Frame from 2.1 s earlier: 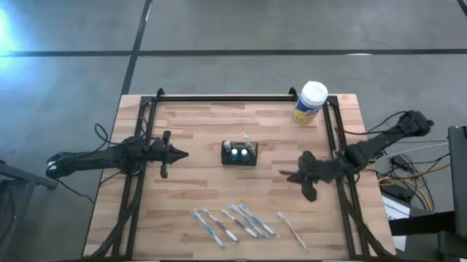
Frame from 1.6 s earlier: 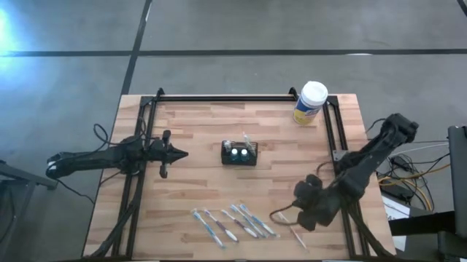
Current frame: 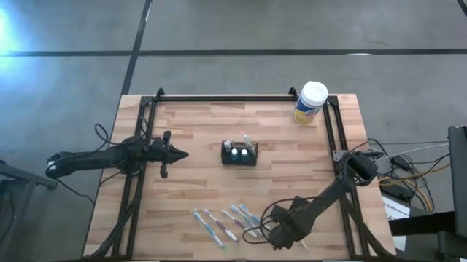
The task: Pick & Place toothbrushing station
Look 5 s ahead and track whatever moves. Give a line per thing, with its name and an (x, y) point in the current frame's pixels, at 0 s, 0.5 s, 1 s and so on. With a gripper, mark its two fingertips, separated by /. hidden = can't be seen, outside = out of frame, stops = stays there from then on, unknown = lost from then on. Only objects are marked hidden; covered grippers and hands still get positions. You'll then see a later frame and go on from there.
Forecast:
white toothbrush: (293, 231) (293, 231) hidden (276, 193) (285, 183) (294, 175) (298, 172) (297, 173) (297, 173) (293, 171) (283, 164)
robot's right gripper: (289, 227)/(293, 218) (289, 225)/(290, 221) (280, 211)/(280, 211) (263, 198)/(263, 198) (283, 182)/(283, 182) (295, 173)/(295, 173) (299, 170)/(299, 170) (297, 172)/(297, 172) (298, 172)/(298, 172) (299, 171)/(299, 171) (297, 159)/(297, 158)

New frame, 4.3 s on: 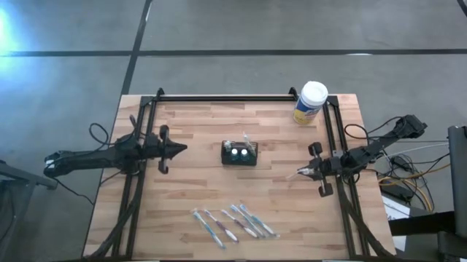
white toothbrush: (297, 173) (287, 167) (277, 160) (267, 155) (258, 153) (253, 152) (251, 152) stops
robot's right gripper: (298, 172)/(298, 172) (302, 164)/(302, 163) (282, 155)/(282, 155) (255, 154)/(255, 154) (249, 148)/(249, 147) (249, 149)/(249, 149) (247, 152)/(247, 151) (248, 152)/(250, 147) (251, 150)/(253, 144) (269, 154)/(270, 148) (281, 164)/(281, 161)

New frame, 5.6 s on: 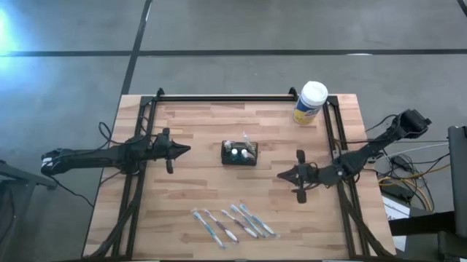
blue and white toothbrush: (258, 221) (258, 221) (258, 221) (258, 221) (258, 221) (258, 221) (259, 220) (259, 216) (259, 205) (259, 183) (261, 172)
robot's left gripper: (191, 148)/(191, 148) (191, 148)/(191, 148) (191, 148)/(191, 148) (191, 147)/(191, 147) (190, 145)/(190, 146) (191, 149)/(191, 149) (191, 151)/(191, 151) (191, 151)/(191, 151) (191, 152)/(191, 152) (192, 152)/(192, 153) (194, 154)/(191, 164)
robot's right gripper: (277, 176)/(277, 176) (267, 191)/(267, 191) (251, 207)/(251, 206) (252, 205)/(253, 199) (250, 209)/(251, 203) (250, 215)/(252, 209) (248, 216)/(250, 210) (248, 212)/(249, 209) (246, 204)/(246, 204) (256, 184)/(256, 184) (260, 172)/(260, 172)

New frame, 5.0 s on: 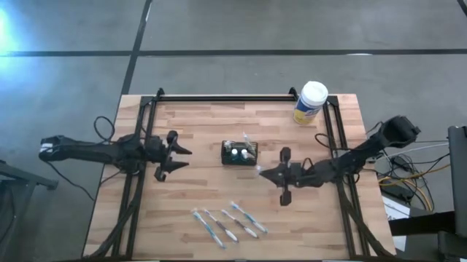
blue and white toothbrush: (261, 172) (237, 170) (229, 170) (228, 169) (227, 169) (208, 164) (179, 153) (175, 153) (176, 154) (175, 145) (185, 138)
robot's left gripper: (194, 154)/(191, 164) (214, 149)/(212, 162) (230, 158)/(226, 172) (235, 164)/(231, 177) (232, 170)/(232, 172) (216, 164)/(215, 166) (182, 153)/(181, 155) (180, 152)/(179, 154) (181, 154)/(180, 156) (180, 148)/(180, 149) (192, 137)/(192, 138)
robot's right gripper: (260, 172)/(260, 172) (237, 169)/(237, 169) (228, 167)/(228, 167) (228, 166)/(228, 166) (228, 166)/(228, 166) (238, 165)/(239, 162) (272, 159)/(272, 158) (288, 145)/(288, 145) (293, 143)/(293, 143) stops

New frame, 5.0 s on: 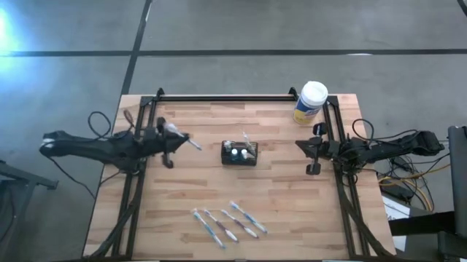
blue and white toothbrush: (185, 138) (223, 146) stops
robot's left gripper: (192, 137)/(192, 138) (225, 142)/(225, 143) (229, 143)/(230, 144) (231, 146)/(232, 148) (232, 148)/(233, 150) (231, 145)/(234, 156) (218, 150)/(219, 165) (191, 143)/(192, 150) (185, 152)/(185, 153) stops

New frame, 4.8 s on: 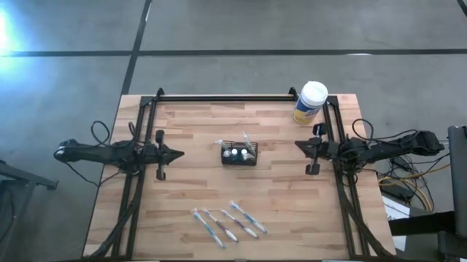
blue and white toothbrush: (249, 218) (249, 218) (249, 218) (249, 218) (249, 218) (249, 218) (249, 218) (249, 218) (247, 205) (254, 187) (270, 175)
robot's right gripper: (295, 142)/(295, 142) (293, 144)/(293, 144) (287, 152)/(287, 152) (283, 159)/(283, 159) (265, 171)/(265, 171) (241, 208)/(242, 203) (239, 213)/(242, 204) (242, 211)/(243, 206) (241, 207)/(241, 207) (245, 192)/(245, 192) (286, 165)/(286, 165)

